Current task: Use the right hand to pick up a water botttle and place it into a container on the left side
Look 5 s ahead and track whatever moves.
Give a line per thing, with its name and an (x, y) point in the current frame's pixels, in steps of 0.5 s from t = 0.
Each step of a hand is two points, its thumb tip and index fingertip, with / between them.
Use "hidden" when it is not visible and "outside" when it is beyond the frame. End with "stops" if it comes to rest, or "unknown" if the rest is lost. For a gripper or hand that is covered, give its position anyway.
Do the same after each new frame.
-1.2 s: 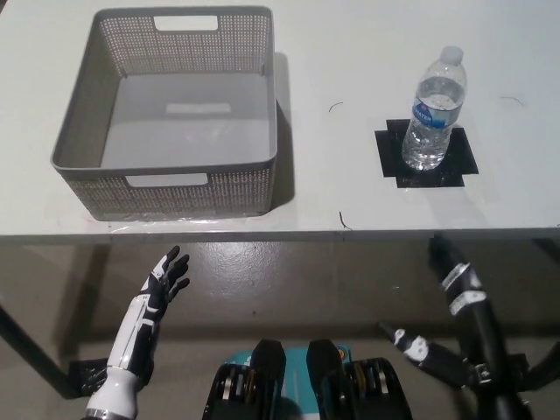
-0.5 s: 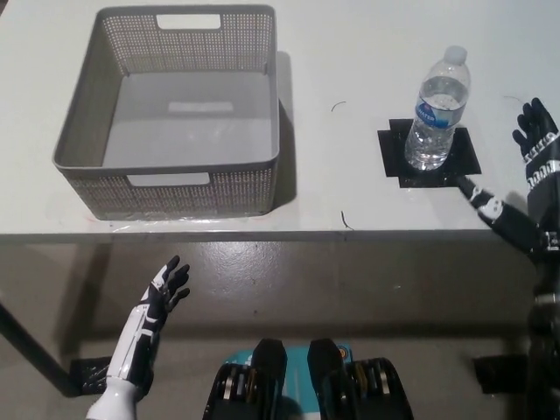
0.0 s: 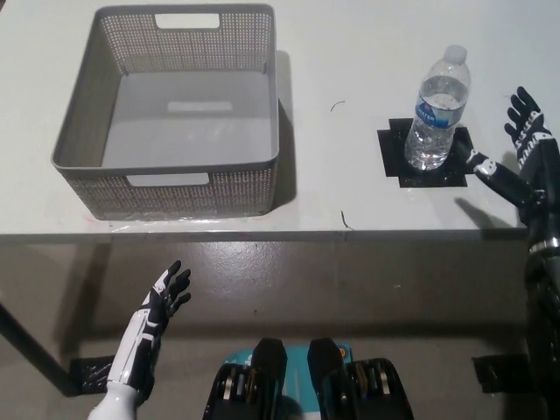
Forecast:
clear water bottle with blue label: (437, 111) (437, 111) (437, 111) (433, 105) (424, 98) (408, 78) (312, 6) (196, 28) (181, 83) (209, 110) (217, 109)
left robot hand: (165, 283)/(179, 261) (166, 284)/(180, 262) (166, 284)/(180, 263) (166, 284)/(180, 263) (166, 284)/(180, 262) (167, 283)/(181, 260) (171, 284)/(185, 263) (174, 284)/(189, 263) (179, 280)/(195, 260) (184, 276)/(200, 256) (186, 278)/(204, 258)
right robot hand: (456, 141)/(521, 87) (447, 130)/(505, 81) (435, 129)/(486, 77) (412, 108)/(457, 66) (393, 75)/(433, 53) (386, 49)/(420, 41) (283, 0)/(318, 0) (157, 10)/(186, 0) (122, 40)/(153, 0) (121, 66)/(167, 0) (136, 40)/(192, 0)

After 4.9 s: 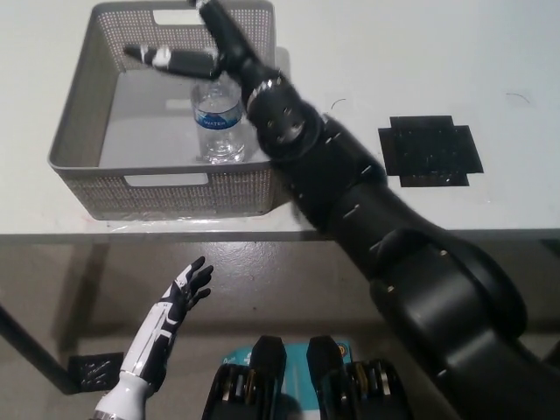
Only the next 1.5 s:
left robot hand: (186, 277)/(204, 257) (186, 280)/(204, 260) (186, 283)/(204, 262) (183, 290)/(200, 270)
right robot hand: (124, 50)/(177, 0) (182, 0)/(254, 0) (315, 80)/(373, 0) (406, 267)/(450, 173)

